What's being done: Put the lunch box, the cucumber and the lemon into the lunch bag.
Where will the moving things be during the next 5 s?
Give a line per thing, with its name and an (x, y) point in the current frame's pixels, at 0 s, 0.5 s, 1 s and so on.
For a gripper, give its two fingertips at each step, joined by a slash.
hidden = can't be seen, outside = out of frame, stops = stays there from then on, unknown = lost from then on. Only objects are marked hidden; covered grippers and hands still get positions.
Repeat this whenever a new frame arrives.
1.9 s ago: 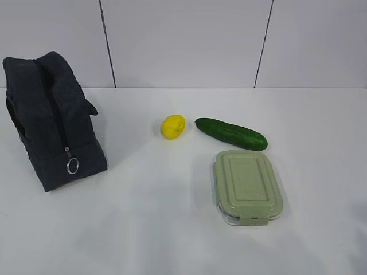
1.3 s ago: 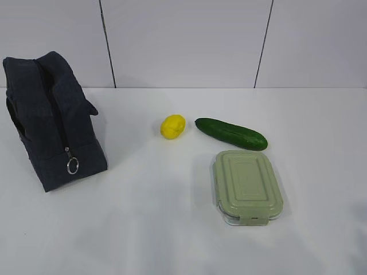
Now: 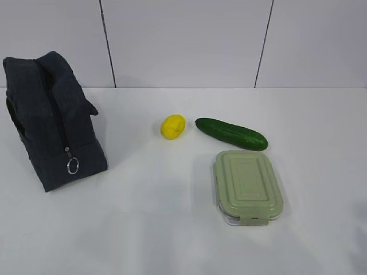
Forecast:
robot's right gripper: outside outside outside (330, 158)/(366, 166) (285, 148)/(314, 154) (284, 138)/(306, 146) (276, 141)/(294, 150) (270, 160)/(288, 169) (263, 168)/(279, 178) (254, 170)/(267, 182) (253, 171)/(261, 181)

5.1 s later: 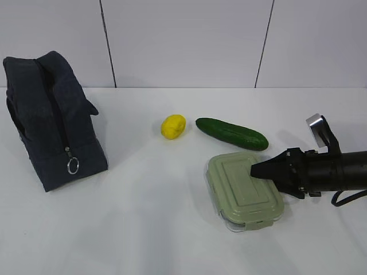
green-lidded lunch box: (245, 191) (245, 192) (244, 192) (245, 180) (253, 148) (261, 139) (266, 137) (267, 139) (269, 142) stops
robot's left gripper: outside outside outside outside outside outside outside outside outside outside outside/(5, 60)
robot's right gripper: (253, 172)/(261, 181) (252, 172)/(260, 180) (251, 171)/(259, 180) (252, 162)/(259, 171) (260, 123)/(267, 134) (266, 111)/(274, 123) (271, 110)/(279, 121) (271, 111)/(280, 122) (273, 114)/(282, 125) stops

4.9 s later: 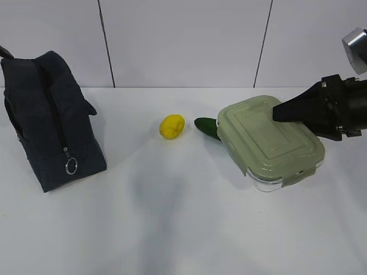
navy lunch bag: (55, 122) (55, 122) (55, 122) (55, 123) (58, 124) (72, 137) (102, 153) (120, 157) (122, 156) (121, 157) (123, 159)
green-lidded lunch box: (270, 143) (270, 143) (271, 145) (272, 146) (273, 147) (276, 140) (282, 130) (261, 106) (202, 87) (153, 85) (146, 95)
robot's left gripper: outside/(11, 56) outside/(5, 69) (4, 85)/(17, 64) (18, 82)/(23, 73) (26, 84)/(28, 82) (27, 84)/(29, 81) (68, 110)/(70, 108) (91, 114)/(93, 112) stops
robot's right gripper: (273, 115)/(284, 125) (274, 116)/(284, 125) (274, 116)/(284, 126) (274, 118)/(284, 127) (275, 121)/(285, 130) (278, 111)/(289, 121) (283, 102)/(294, 113) (268, 85)/(279, 96) (199, 51)/(215, 62) (150, 48)/(169, 57) (149, 63)/(168, 67)

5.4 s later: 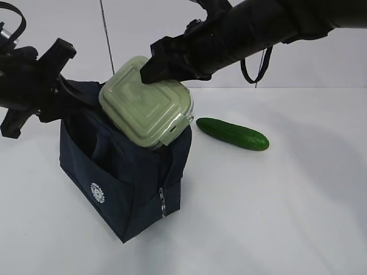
navy lunch bag: (124, 158) (125, 150) (125, 142) (112, 146) (102, 149) (97, 150) (111, 147) (116, 147) (107, 152) (96, 160) (89, 163)
green-lidded lunch box: (146, 103) (141, 111) (135, 118) (122, 122) (113, 126) (112, 130) hidden hidden hidden hidden hidden
robot's left gripper: (95, 109)/(96, 107) (104, 99)/(105, 97) (107, 91)/(108, 89) (107, 91)/(108, 89) (106, 90)/(107, 88) (105, 90)/(106, 88) (105, 89)/(106, 88) (103, 88)/(104, 87) (86, 99)/(86, 98) (77, 107)/(78, 106) (61, 116)/(62, 115)
robot's right gripper: (146, 75)/(165, 76) (141, 93)/(160, 91) (130, 98)/(149, 97) (121, 98)/(140, 101) (111, 99)/(130, 106) (104, 108)/(122, 109) (102, 107)/(122, 108) (108, 69)/(132, 69) (168, 82)/(189, 78) (215, 99)/(231, 83) (223, 124)/(237, 107)

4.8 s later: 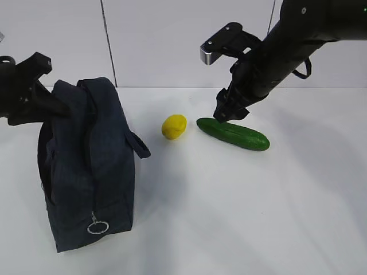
green cucumber: (232, 134) (233, 134) (234, 134) (234, 134) (233, 135) (232, 136) (233, 135) (232, 81) (197, 56) (122, 85) (97, 96)
robot's left gripper: (69, 115)/(70, 115) (57, 114)/(58, 113) (52, 107)/(53, 106) (52, 107)/(53, 106) (51, 107)/(52, 106) (51, 107)/(52, 106) (51, 107)/(52, 106) (51, 107)/(52, 106) (51, 106)/(52, 106) stops
robot's right gripper: (220, 116)/(235, 99) (224, 125)/(238, 110) (222, 128)/(235, 114) (222, 130)/(234, 116) (224, 136)/(235, 122) (224, 140)/(233, 128) (224, 138)/(232, 127) (220, 84)/(233, 77) (180, 48)/(195, 53) (103, 71)/(130, 77) (77, 79)/(106, 86)

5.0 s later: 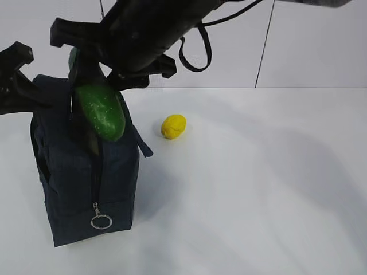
navy lunch bag: (87, 160) (87, 160) (87, 160) (87, 158) (81, 155) stops
green cucumber: (97, 96) (89, 120) (89, 123) (86, 123) (82, 129) hidden hidden hidden hidden hidden hidden
robot's left gripper: (50, 104)/(51, 103) (50, 104)/(51, 103) (50, 104)/(51, 103) (49, 102)/(50, 101) (45, 96)/(46, 96) stops
robot's right gripper: (77, 79)/(106, 86) (71, 102)/(99, 106) (71, 105)/(99, 108) (66, 106)/(102, 108) (68, 108)/(104, 109) (81, 83)/(118, 82) (165, 71)/(195, 67) (166, 84)/(193, 88) (157, 94)/(185, 101) (161, 106)/(188, 113) (163, 116)/(188, 123)

